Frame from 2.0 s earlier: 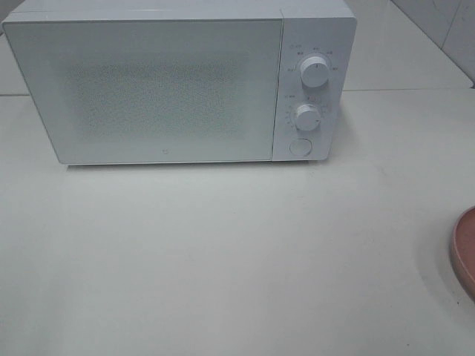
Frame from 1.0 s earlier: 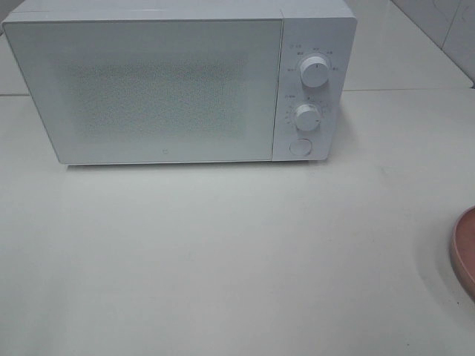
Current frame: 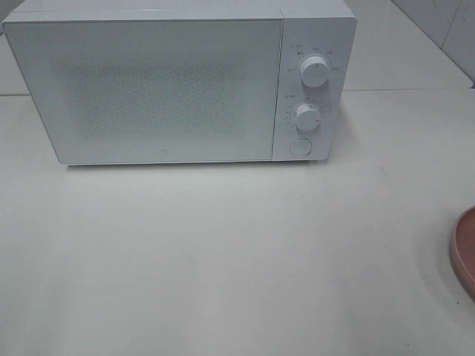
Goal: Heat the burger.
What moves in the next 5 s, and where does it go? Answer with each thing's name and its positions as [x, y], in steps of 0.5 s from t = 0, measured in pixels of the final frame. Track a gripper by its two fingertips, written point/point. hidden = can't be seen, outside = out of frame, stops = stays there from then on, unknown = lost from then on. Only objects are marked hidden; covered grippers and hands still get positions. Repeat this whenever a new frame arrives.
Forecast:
black robot gripper: outside outside outside [418, 82]/[422, 81] [367, 111]/[371, 110] [335, 137]/[340, 136] [333, 140]/[337, 139] [351, 141]/[354, 144] [355, 155]/[355, 159] [354, 165]/[354, 170] [330, 171]/[330, 176]

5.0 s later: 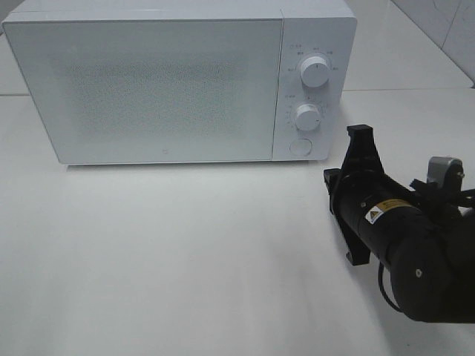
white microwave door: [151, 92] [151, 92] [151, 92] [151, 92] [151, 92] [151, 92] [151, 92] [151, 92] [138, 124] [97, 157] [58, 178]
black robot gripper: [330, 171]/[330, 176] [317, 160]/[317, 165] [308, 150]/[308, 154] [308, 144]/[308, 148] [303, 145]/[303, 149] [301, 142]/[301, 147] [298, 143]/[298, 147] [298, 143]/[298, 147] [296, 142]/[296, 147] [297, 141]/[297, 146] [304, 140]/[304, 145]

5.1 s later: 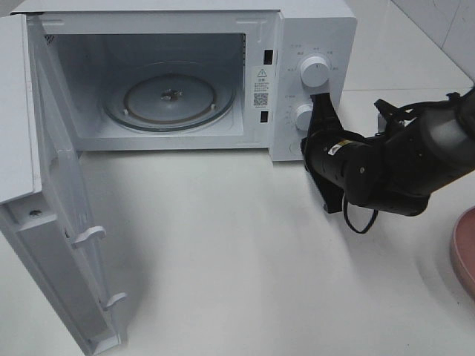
black robot gripper: [306, 140]/[306, 145] [323, 161]/[324, 165] [321, 183]/[324, 187] [357, 211]/[369, 214] [393, 239]/[414, 241] [418, 260]/[447, 261] [401, 254]/[430, 248] [415, 245]/[443, 235] [452, 233]/[472, 223] [464, 235]/[474, 225] [452, 248]/[472, 236]

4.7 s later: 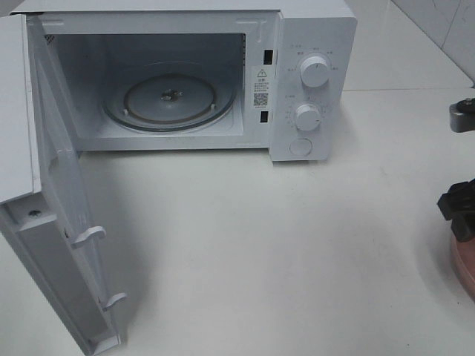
pink plate: [466, 252] [466, 252] [466, 252] [470, 255] [473, 254] hidden hidden hidden hidden [468, 209] [451, 209]
black robot gripper: [462, 239]/[474, 228] [446, 254]/[471, 241] [431, 270]/[468, 254] [449, 272]/[468, 259] [465, 268]/[473, 258] outside outside outside [468, 265]/[474, 255] [456, 256]/[461, 246] [439, 253]/[443, 241]

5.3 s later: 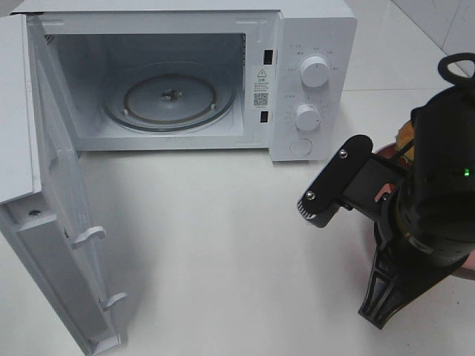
pink plate: [441, 209] [405, 203] [370, 203] [322, 196] [277, 189] [244, 184] [225, 193] [232, 190] [226, 182] [213, 170] [194, 153]
burger: [438, 159] [393, 156] [355, 165] [291, 167] [243, 161] [208, 160] [186, 173] [195, 170] [191, 159] [180, 145] [164, 128]
black robot gripper: [429, 251]/[433, 238] [405, 228]/[406, 214] [387, 207]/[389, 191] [342, 183]/[343, 165] [306, 173]/[307, 156] [280, 164]/[279, 148] [262, 166]/[260, 150] [272, 160]/[270, 143] [272, 150]/[270, 134] [260, 139]/[258, 124] [235, 122]/[233, 108]

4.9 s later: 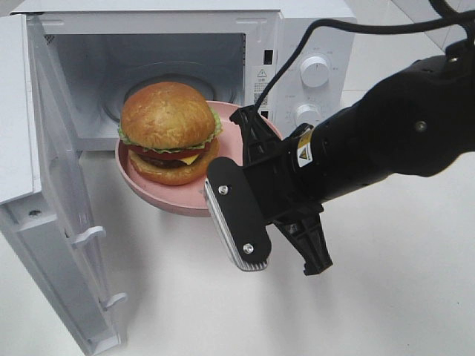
pink plate: [200, 158] [169, 132] [168, 120] [166, 113] [166, 102] [168, 92] [174, 85] [175, 86] [170, 88] [173, 92] [177, 93]
burger: [169, 133] [141, 108] [142, 99] [142, 91] [142, 80] [144, 71] [151, 67] [154, 68] [150, 69] [152, 72] [157, 75]
black robot gripper: [242, 128]/[240, 113] [206, 102]/[204, 88] [198, 91]/[197, 78] [194, 83]/[192, 70] [189, 74]/[187, 62] [183, 62]/[182, 50] [188, 56]/[186, 44] [190, 57]/[188, 46] [184, 60]/[183, 48] [183, 70]/[181, 44] [183, 79]/[182, 38]

